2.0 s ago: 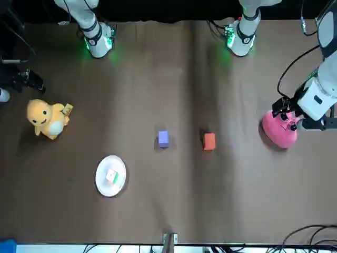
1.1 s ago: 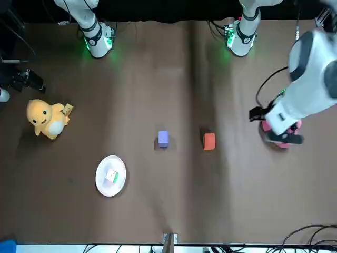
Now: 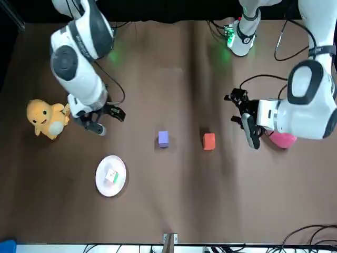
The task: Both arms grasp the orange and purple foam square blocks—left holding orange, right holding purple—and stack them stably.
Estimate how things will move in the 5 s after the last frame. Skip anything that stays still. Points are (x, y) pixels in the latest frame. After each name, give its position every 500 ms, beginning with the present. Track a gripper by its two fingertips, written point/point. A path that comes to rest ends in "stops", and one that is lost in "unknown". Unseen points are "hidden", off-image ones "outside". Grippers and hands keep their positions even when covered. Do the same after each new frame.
left gripper: (123, 120)/(121, 113) (136, 127)/(133, 118) (145, 133)/(143, 123) (153, 139)/(153, 127) (156, 146)/(157, 131) (157, 147)/(159, 132) (159, 149)/(160, 133) (160, 151)/(161, 134) (163, 149)/(164, 133) (163, 148)/(164, 134) (166, 147)/(167, 134)
right gripper: (225, 99)/(232, 120) (229, 107)/(228, 128) (228, 109)/(225, 129) (227, 111)/(222, 129) (223, 113)/(219, 132) (218, 115)/(217, 135) (215, 117)/(215, 137) (214, 121)/(215, 141) (212, 125)/(214, 144) (211, 126)/(212, 146) (210, 127)/(211, 147)

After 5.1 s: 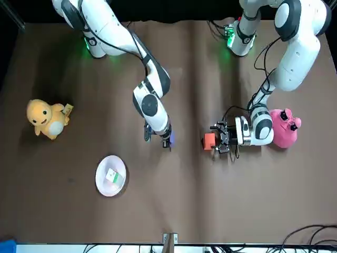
purple foam block: (169, 138) (178, 133) (180, 130) (181, 129) (180, 130) (178, 133) stops
orange foam block: (209, 141) (209, 141) (206, 142) (189, 138) (179, 137) stops
left gripper: (167, 147)/(168, 133) (176, 140)/(177, 127) (178, 138)/(179, 124) (179, 137)/(180, 124) (178, 137)/(179, 125) (176, 140)/(177, 127) stops
right gripper: (210, 128)/(211, 147) (208, 130)/(210, 149) (206, 133)/(207, 150) (189, 131)/(189, 146) (179, 129)/(179, 144) stops

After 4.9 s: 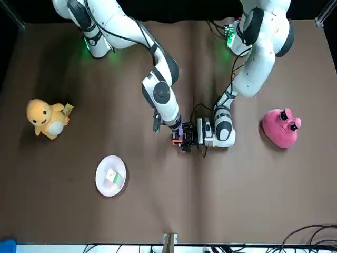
left gripper: (175, 139)/(177, 126) (175, 139)/(177, 126) (175, 139)/(177, 126) (176, 140)/(177, 126) (176, 142)/(177, 126) (176, 144)/(177, 126) (175, 145)/(177, 126) (175, 144)/(176, 126) (174, 143)/(175, 126) (167, 145)/(167, 130) (154, 144)/(154, 132)
right gripper: (177, 130)/(177, 144) (177, 130)/(177, 144) (177, 130)/(177, 144) (177, 130)/(177, 145) (177, 130)/(177, 145) (177, 130)/(177, 146) (177, 130)/(177, 147) (178, 130)/(178, 150) (179, 130)/(178, 150) (182, 131)/(181, 151) (185, 131)/(184, 150)

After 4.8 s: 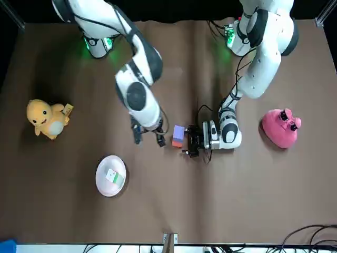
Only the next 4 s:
left gripper: (162, 146)/(163, 132) (141, 142)/(140, 132) (96, 132)/(93, 126) (49, 117)/(46, 109) (34, 95)/(31, 87) (36, 95)/(34, 87) (34, 93)/(31, 86) stops
right gripper: (183, 131)/(182, 151) (187, 131)/(187, 150) (203, 133)/(202, 153) (215, 133)/(214, 155) (224, 128)/(224, 153) (234, 126)/(243, 147) (246, 117)/(257, 126) (257, 107)/(270, 104) (264, 97)/(277, 90)

